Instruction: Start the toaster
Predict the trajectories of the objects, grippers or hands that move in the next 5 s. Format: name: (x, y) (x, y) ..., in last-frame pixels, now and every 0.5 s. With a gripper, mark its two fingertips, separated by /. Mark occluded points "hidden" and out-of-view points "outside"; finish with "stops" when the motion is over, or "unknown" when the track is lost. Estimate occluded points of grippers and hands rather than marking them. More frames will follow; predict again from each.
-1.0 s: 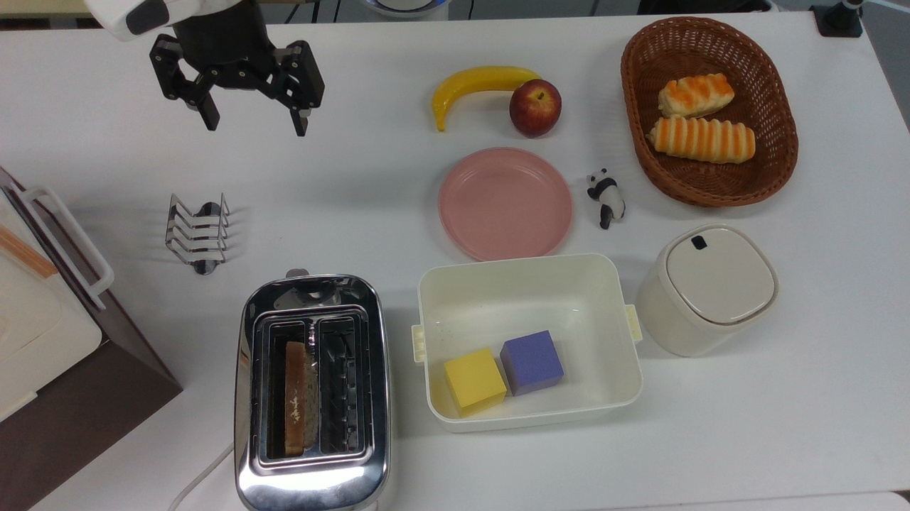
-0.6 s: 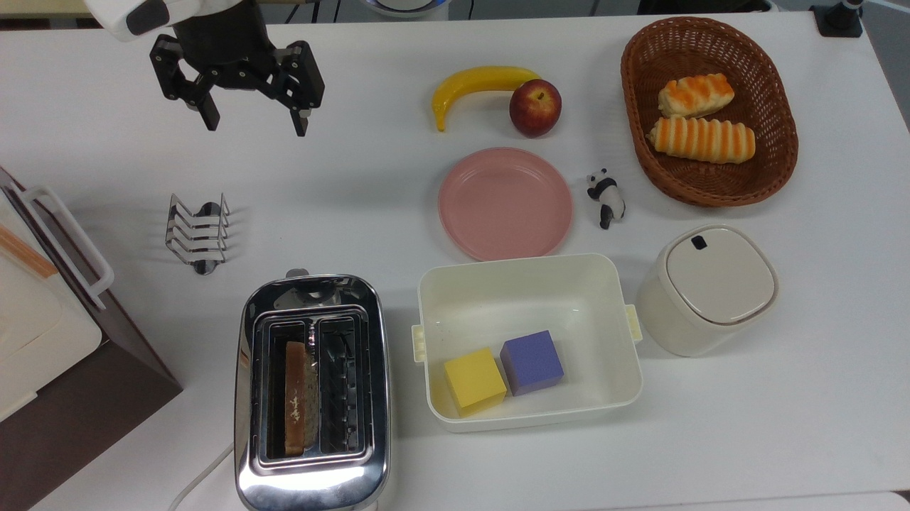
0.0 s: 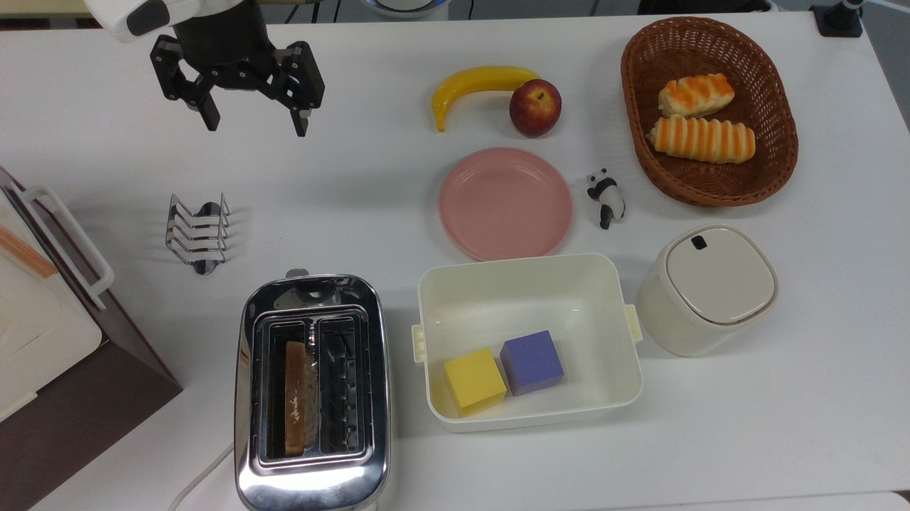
gripper: (218, 126)/(298, 131) (220, 131)/(300, 136) (230, 188)/(312, 191) (220, 254)/(305, 258) (271, 248)/(290, 248) (289, 240)/(289, 240) (285, 252)/(286, 252) (293, 264)/(293, 264) (295, 268)/(296, 268) (295, 279)/(295, 279) (297, 293)/(298, 293)

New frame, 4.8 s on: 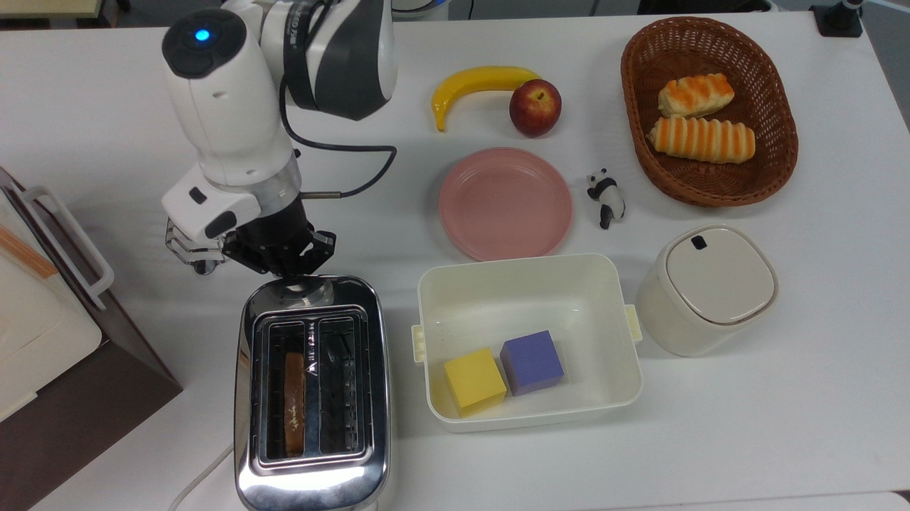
gripper: (295, 289)/(296, 289) (298, 293)/(298, 293) (297, 294)/(298, 294) (297, 294)/(298, 294) (293, 295)/(293, 295) (272, 288)/(274, 288) (260, 235)/(279, 236) (232, 191)/(311, 192) (231, 190)/(311, 190) stops

